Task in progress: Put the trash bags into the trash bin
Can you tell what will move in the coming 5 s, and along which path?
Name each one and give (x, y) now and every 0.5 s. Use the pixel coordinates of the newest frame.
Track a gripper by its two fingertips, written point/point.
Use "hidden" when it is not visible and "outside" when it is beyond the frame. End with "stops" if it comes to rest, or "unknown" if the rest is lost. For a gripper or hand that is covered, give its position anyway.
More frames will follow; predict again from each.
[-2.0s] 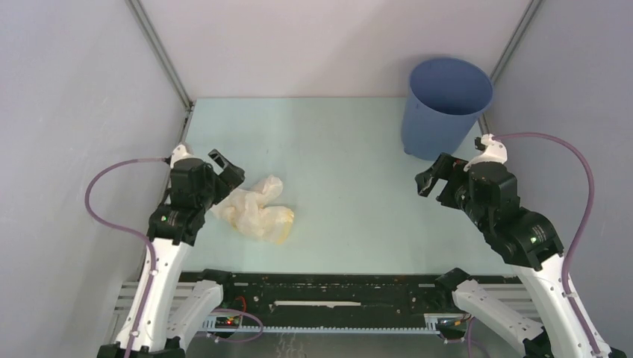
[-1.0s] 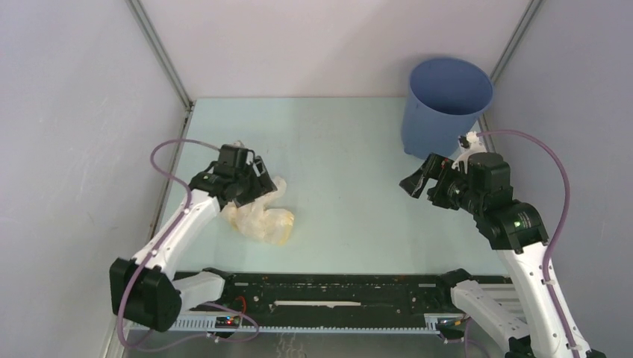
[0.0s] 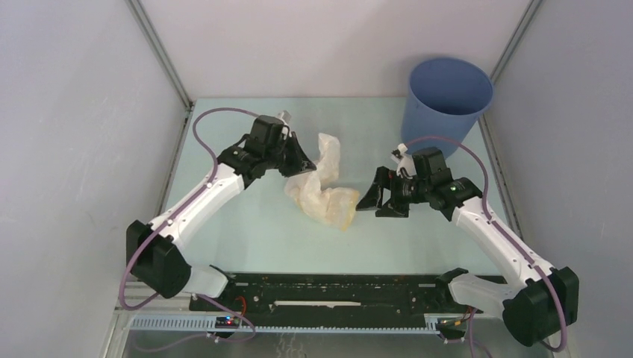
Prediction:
translucent trash bag with yellow rim: (322, 190) (333, 188) (346, 166) (361, 187) (352, 200) (348, 198) (346, 196) (342, 191) (339, 188) (342, 178) (334, 170)
robot's left gripper: (315, 167)/(315, 167) (328, 163)/(328, 163) (320, 146)/(320, 146) (294, 165)/(316, 154) (325, 177)/(352, 186) (315, 187)/(335, 196) (328, 194)/(328, 194) (311, 176)/(311, 176) (325, 163)/(325, 163) (327, 144)/(327, 144) (322, 144)/(322, 144)
robot's right gripper: (358, 207)/(375, 213) (352, 204)/(366, 212) (376, 185)/(376, 185) (379, 174)/(379, 174) (362, 169)/(362, 169) (359, 178)/(359, 178) (359, 181)/(359, 181) (367, 176)/(380, 177) (352, 221)/(370, 211) (344, 199)/(364, 189) (339, 180)/(353, 173)

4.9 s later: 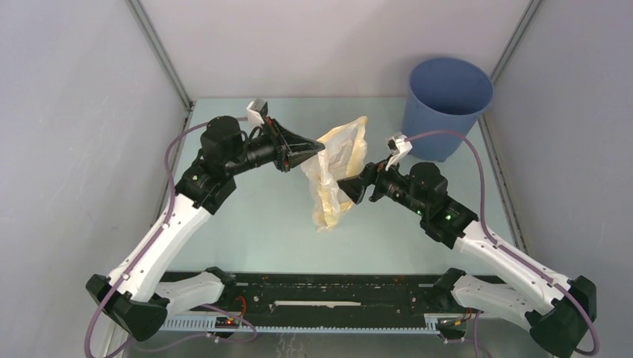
translucent trash bag with yellow rim: (334, 170) (333, 170) (346, 184) (346, 188) (346, 193) (332, 197) (331, 194) (332, 191) (330, 188) (323, 197) (316, 155)
robot's left gripper: (324, 145)/(324, 145) (295, 152)/(296, 150) (294, 190)/(313, 178) (296, 189)/(314, 176) (315, 189)/(315, 189) (317, 180)/(317, 180) (315, 175)/(315, 175) (313, 171)/(313, 171) (312, 171)/(312, 171) (297, 181)/(297, 181) (272, 166)/(272, 166)
robot's right gripper: (338, 182)/(356, 173) (357, 174)/(357, 174) (358, 179)/(358, 179) (361, 186)/(361, 186) (367, 188)/(370, 189) (357, 200)/(373, 203) (353, 221)/(366, 220) (355, 211)/(365, 215) (346, 199)/(351, 203) (351, 210)/(351, 210) (350, 154)/(350, 154)

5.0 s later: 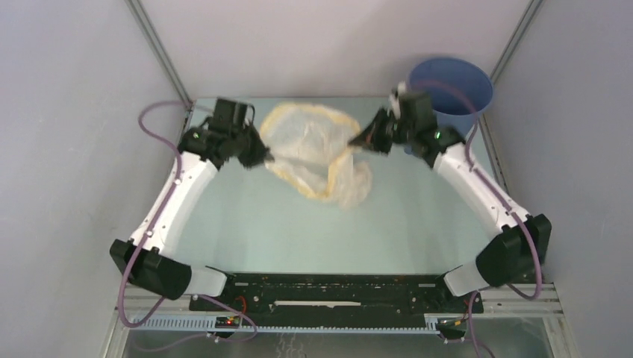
translucent trash bag with yellow rim: (315, 151) (295, 89) (305, 175) (306, 93) (311, 162) (301, 90) (292, 186) (284, 165) (272, 186) (267, 200) (269, 195)
robot's left gripper: (271, 157)/(271, 157) (239, 152)/(239, 152) (262, 162)/(262, 162) (246, 151)/(246, 151) (260, 143)/(260, 143) (233, 157)/(233, 157) (244, 181)/(244, 181) (223, 159)/(223, 159) (227, 168)/(227, 168) (237, 171)/(237, 171) (235, 161)/(235, 161)
robot's right gripper: (350, 143)/(350, 143) (370, 136)/(370, 136) (350, 158)/(350, 158) (369, 156)/(369, 156) (348, 143)/(348, 143) (361, 155)/(361, 155) (341, 185)/(341, 185) (344, 174)/(352, 173) (392, 141)/(416, 146) (463, 107)/(486, 128) (461, 115)/(479, 131)

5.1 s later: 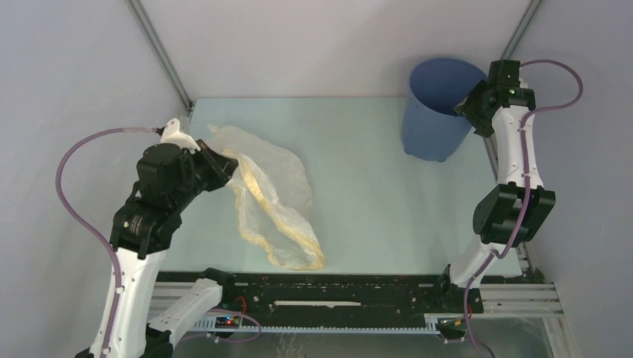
translucent trash bag with yellow rim: (269, 194) (274, 191) (272, 193) (269, 197) (269, 199) (269, 198) (271, 196) (275, 188) (282, 190) (278, 195) (276, 197)
blue trash bin: (445, 107) (423, 113) (387, 136) (360, 157) (356, 153) stops
robot's left gripper: (237, 160)/(237, 160) (247, 153)/(247, 153) (241, 152)/(241, 152) (236, 162)/(236, 162) (239, 159)/(239, 159) (240, 156)/(240, 156) (243, 147)/(243, 147) (249, 136)/(249, 136) (248, 131)/(248, 131) (240, 123)/(240, 123) (242, 125)/(242, 125)
robot's right gripper: (460, 117)/(477, 131) (448, 140)/(449, 141) (415, 160)/(415, 160) (400, 168)/(404, 169) (387, 154)/(416, 159) (344, 155)/(374, 146) (263, 218)/(285, 196) (268, 199)/(291, 178) (272, 196)/(288, 176) (257, 203)/(280, 181) (243, 202)/(271, 180)

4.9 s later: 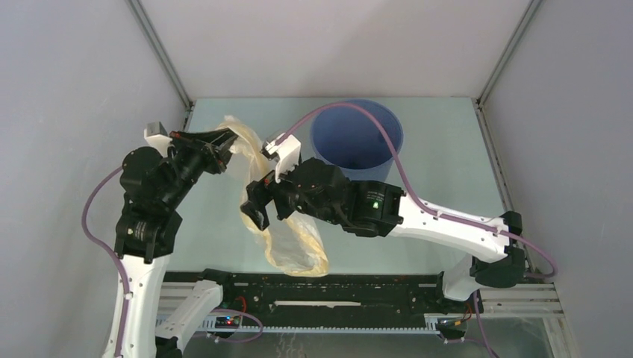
translucent trash bag with yellow rim: (277, 198) (269, 188) (267, 184) (262, 163) (267, 119) (301, 101) (367, 105) (381, 131) (389, 136) (377, 143) (375, 128)
robot's left gripper: (242, 125)/(242, 125) (240, 117)/(240, 117) (234, 120)/(234, 120) (231, 126)/(231, 126) (245, 144)/(244, 142) (246, 130)/(246, 122) (224, 75)/(237, 67) (284, 67)/(299, 57) (349, 125)/(364, 122) (336, 143)/(355, 141) (296, 136)/(319, 130)
robot's right gripper: (244, 205)/(271, 182) (236, 192)/(267, 173) (234, 187)/(265, 168) (264, 161)/(264, 161) (281, 89)/(281, 89) (330, 63)/(330, 63) (410, 75)/(410, 75) (398, 117)/(398, 117) (396, 111)/(396, 111) (372, 116)/(372, 116) (381, 94)/(381, 94)

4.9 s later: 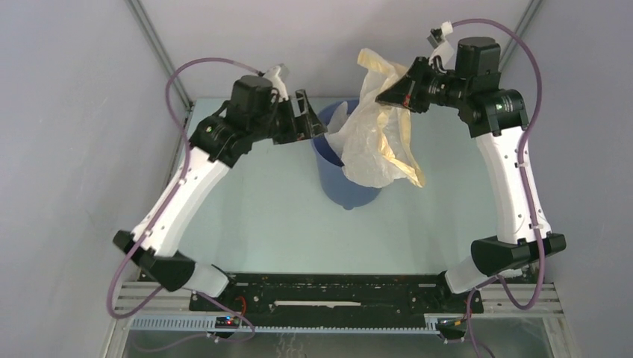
translucent trash bag with yellow rim: (376, 129) (368, 121) (363, 112) (364, 109) (358, 116) (356, 129) (353, 139) (350, 149) (350, 148) (348, 143) (353, 136)
robot's left gripper: (302, 132)/(325, 128) (303, 156)/(320, 148) (294, 164)/(316, 164) (357, 156)/(377, 161) (331, 151)/(355, 150) (260, 137)/(283, 129) (339, 118)/(363, 114) (343, 139)/(353, 140) (337, 137)/(337, 137) (325, 142)/(325, 142) (314, 134)/(314, 134)
robot's right gripper: (378, 98)/(378, 98) (375, 81)/(375, 81) (368, 69)/(368, 69) (367, 69)/(367, 69) (366, 98)/(366, 98) (359, 113)/(359, 113) (348, 126)/(348, 126) (348, 125)/(348, 125) (351, 125)/(367, 128) (366, 133)/(388, 138) (381, 150)/(388, 152)

